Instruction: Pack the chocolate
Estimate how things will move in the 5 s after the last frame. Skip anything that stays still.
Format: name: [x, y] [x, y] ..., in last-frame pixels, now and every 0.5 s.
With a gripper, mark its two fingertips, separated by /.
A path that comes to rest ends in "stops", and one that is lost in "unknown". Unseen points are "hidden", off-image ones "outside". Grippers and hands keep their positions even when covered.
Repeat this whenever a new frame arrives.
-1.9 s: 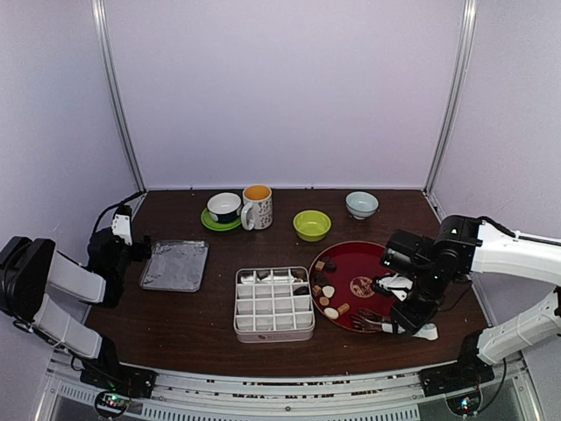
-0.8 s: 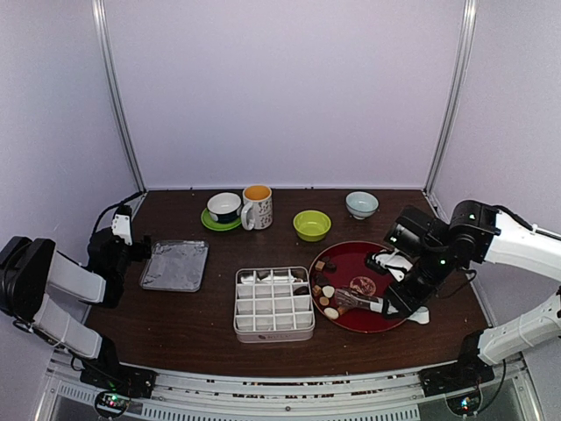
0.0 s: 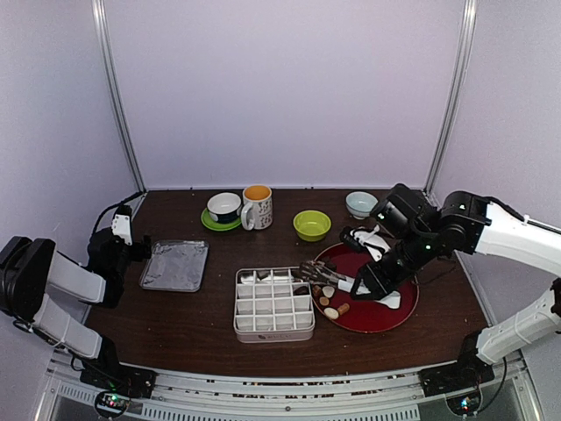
metal tongs with white handle: [349, 284] [320, 292] [320, 292] [319, 293] [329, 283] [357, 285] [372, 294] [380, 298] [383, 303] [380, 310] [378, 313]
robot's right gripper: [352, 297]/[360, 291] [324, 303]/[333, 296] [323, 304]/[333, 297] [321, 305]/[333, 295] [332, 295]/[343, 286] [364, 297]/[375, 287] [376, 306]/[387, 296] [382, 307]/[393, 298] [387, 314]/[399, 304] [382, 321]/[394, 311] [379, 323]/[391, 313]

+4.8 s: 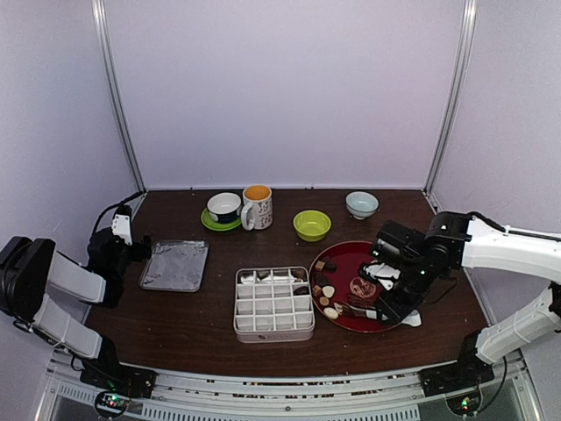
metal tongs with white handle: [378, 313] [377, 312] [376, 310] [372, 300] [364, 290] [341, 286] [319, 282] [299, 291] [293, 294] [286, 295] [278, 297]
oblong light brown chocolate: [341, 308] [343, 305] [343, 302] [337, 292] [327, 280] [304, 276] [281, 272] [263, 279] [259, 282] [252, 283] [245, 287]
robot's left gripper: [116, 226]/[147, 231] [116, 226]/[147, 231] [116, 226]/[147, 231] [116, 226]/[147, 231] [116, 226]/[147, 231] [116, 226]/[147, 231] [116, 226]/[147, 231] [115, 223]/[146, 226] [115, 223]/[146, 226] [112, 216]/[143, 220] [111, 215]/[142, 219]
robot's right gripper: [380, 322]/[391, 312] [379, 322]/[390, 312] [378, 319]/[388, 311] [375, 308]/[385, 300] [369, 298]/[379, 291] [351, 287]/[360, 281] [322, 290]/[332, 284] [300, 304]/[310, 298] [296, 304]/[306, 298] [289, 305]/[299, 298] [279, 310]/[290, 303]

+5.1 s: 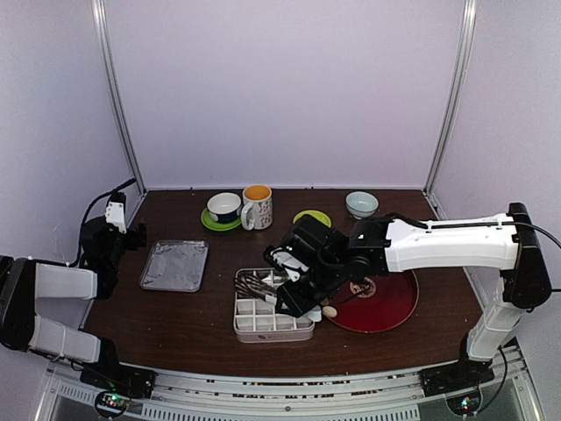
metal tongs with white handle: [276, 298] [275, 295] [295, 288] [316, 281] [333, 276] [348, 281] [361, 294] [365, 300] [368, 300] [370, 295] [371, 295]
robot's left gripper: [111, 215]/[142, 219] [109, 215]/[141, 219] [103, 218]/[133, 211] [126, 242]/[152, 232] [162, 257]/[184, 253] [185, 279]/[206, 280] [209, 296]/[226, 299] [228, 300]/[239, 300] [233, 296]/[241, 296] [236, 290]/[239, 290] [236, 289]/[237, 289]
robot's right gripper: [278, 310]/[290, 302] [277, 306]/[290, 297] [291, 289]/[305, 280] [317, 286]/[331, 277] [334, 288]/[347, 280] [349, 293]/[362, 287] [369, 308]/[382, 302] [368, 313]/[381, 306] [370, 310]/[382, 303] [373, 305]/[385, 299] [373, 306]/[384, 299]

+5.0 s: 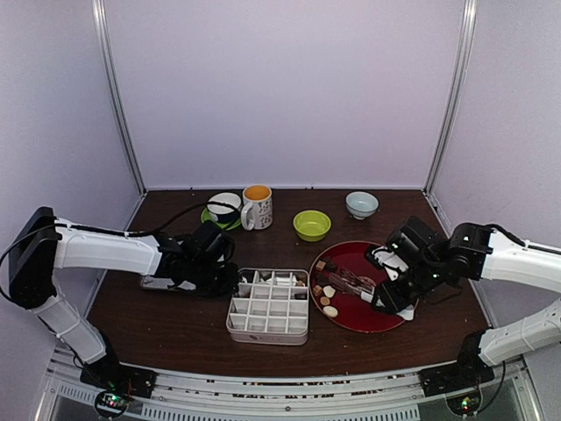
metal tongs with white handle: [371, 296] [367, 304] [366, 304] [366, 300] [364, 293] [363, 286] [359, 288] [351, 297] [345, 299] [342, 295] [342, 289]
tin box with white dividers: [269, 306] [273, 298] [274, 293] stops
oblong light brown chocolate: [242, 296] [245, 289] [247, 284] stops
round white chocolate: [329, 291] [330, 291] [331, 290] [334, 287] [334, 280] [331, 271] [323, 275] [312, 286] [306, 292] [304, 294] [302, 296]
robot's left gripper: [236, 289]/[236, 289] [238, 282]/[239, 281] [236, 278]/[243, 277] [223, 261]/[242, 258] [198, 241]/[221, 238] [169, 239]/[201, 240] [160, 241]/[191, 248] [149, 236]/[182, 244] [146, 235]/[179, 243] [146, 236]/[179, 244] [128, 232]/[160, 236]
robot's right gripper: [373, 306]/[384, 299] [369, 314]/[380, 306] [367, 315]/[377, 307] [366, 308]/[376, 301] [368, 305]/[378, 297] [367, 296]/[377, 289] [364, 299]/[373, 292] [358, 309]/[366, 300] [347, 312]/[356, 303] [343, 309]/[355, 298] [346, 303]/[357, 292]

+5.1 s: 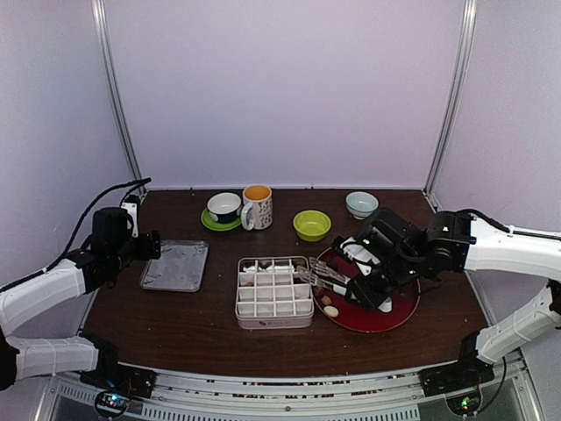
metal tongs with white handle: [343, 287] [352, 284] [357, 285] [360, 287] [360, 291] [367, 296] [367, 297] [360, 295] [354, 294] [345, 288] [348, 278]
dark chocolate piece: [323, 281] [323, 281] [323, 281] [323, 281] [323, 281] [323, 281] [323, 280] [322, 279] [322, 277] [320, 274] [320, 267]
robot's left gripper: [125, 232]/[158, 236] [115, 220]/[147, 223] [119, 226]/[151, 231] [117, 220]/[148, 225] stops
robot's right gripper: [346, 300]/[358, 289] [357, 293]/[369, 284] [362, 298]/[373, 289] [365, 300]/[377, 291] [364, 301]/[376, 292] [369, 308]/[381, 300] [378, 305]/[390, 298] [370, 312]/[382, 304] [352, 306]/[364, 298] [344, 298]/[356, 291] [350, 291]/[361, 285]

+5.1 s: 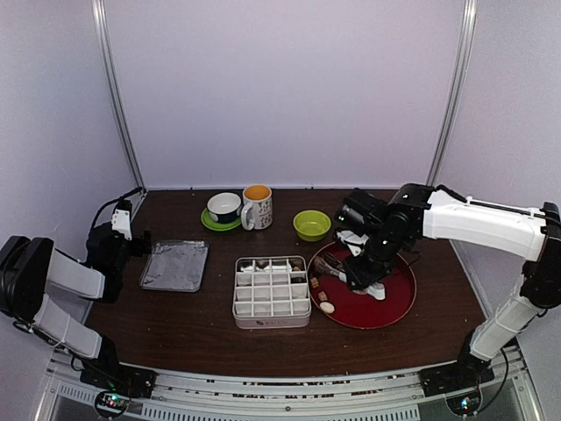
metal tongs with white handle: [349, 276] [326, 277] [306, 276] [299, 273] [303, 270] [312, 269] [323, 276] [330, 272] [330, 271] [322, 275] [320, 276]
dark chocolate piece: [321, 265] [298, 271] [279, 276] [278, 279] stops
robot's right gripper: [350, 286]/[362, 280] [321, 275]/[333, 272] [305, 285]/[318, 284] [297, 279]/[313, 278] [303, 277]/[318, 276] [311, 276]/[326, 275] [324, 283]/[338, 282] [324, 281]/[338, 280] [328, 279]/[343, 278] [326, 284]/[338, 283] [321, 284]/[331, 280]

